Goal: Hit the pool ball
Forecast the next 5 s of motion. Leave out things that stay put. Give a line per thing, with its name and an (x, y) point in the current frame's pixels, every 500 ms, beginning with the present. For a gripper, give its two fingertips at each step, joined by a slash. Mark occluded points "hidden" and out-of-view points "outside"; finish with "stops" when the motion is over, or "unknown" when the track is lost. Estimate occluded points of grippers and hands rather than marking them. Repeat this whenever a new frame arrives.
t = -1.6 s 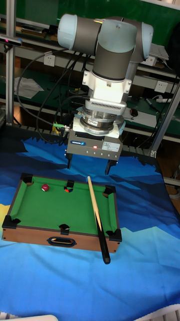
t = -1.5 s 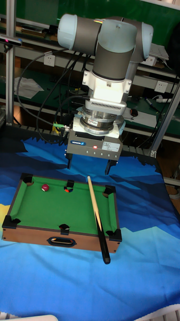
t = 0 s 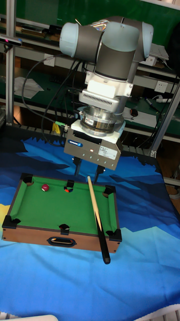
robot gripper: (76, 176)/(94, 182) (88, 178)/(98, 181) (97, 179)/(101, 180) (87, 177)/(94, 178) (82, 177)/(91, 178) (91, 186)/(103, 184) (89, 189)/(105, 188) (86, 190)/(101, 189) (82, 187)/(98, 187) (81, 185)/(96, 185) (80, 184)/(95, 184)

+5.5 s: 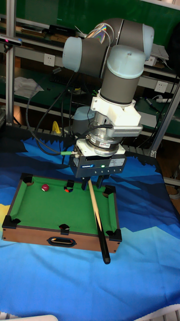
robot gripper: (84, 190)/(98, 188) (85, 191)/(99, 189) (85, 191)/(99, 188) (88, 196)/(104, 195) (93, 203)/(109, 202) (98, 213)/(114, 212) (98, 221)/(114, 220) (98, 230)/(114, 228) (96, 232)/(112, 231) (93, 230)/(110, 230) (96, 232)/(117, 230)

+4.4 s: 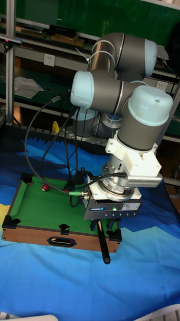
robot gripper: (92, 230)/(109, 230) (96, 232)/(116, 230) (99, 233)/(123, 230) (99, 233)/(124, 230) (96, 232)/(121, 230) (95, 235)/(119, 234) (94, 239)/(118, 238) (92, 242)/(117, 242) (91, 242)/(115, 244) (92, 244)/(115, 246) (95, 245)/(113, 247)

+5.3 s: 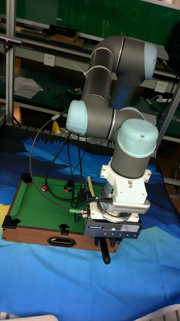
wooden pool cue with black handle: (98, 220) (98, 221) (97, 223) (101, 223) (105, 224) (111, 227) (115, 229) (112, 228) (115, 228) (117, 229) (117, 229)
robot gripper: (96, 246)/(112, 247) (97, 248)/(110, 248) (98, 249)/(107, 250) (105, 249)/(114, 249) (111, 250)/(121, 249) (123, 254)/(132, 252) (131, 255)/(139, 251) (132, 253)/(139, 249) (137, 252)/(143, 248) (142, 252)/(146, 247) (144, 251)/(148, 246)

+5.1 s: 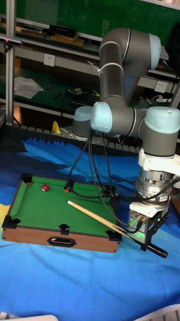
wooden pool cue with black handle: (117, 228) (117, 226) (116, 224) (116, 224) (116, 222) (114, 221) (110, 219) (108, 218) (108, 218) stops
robot gripper: (144, 251)/(148, 246) (141, 249)/(146, 244) (140, 247)/(145, 243) (141, 246)/(146, 241) (141, 245)/(145, 240) (139, 243)/(143, 238) (136, 240)/(140, 236) (134, 238)/(138, 234) (135, 239)/(139, 234) stops

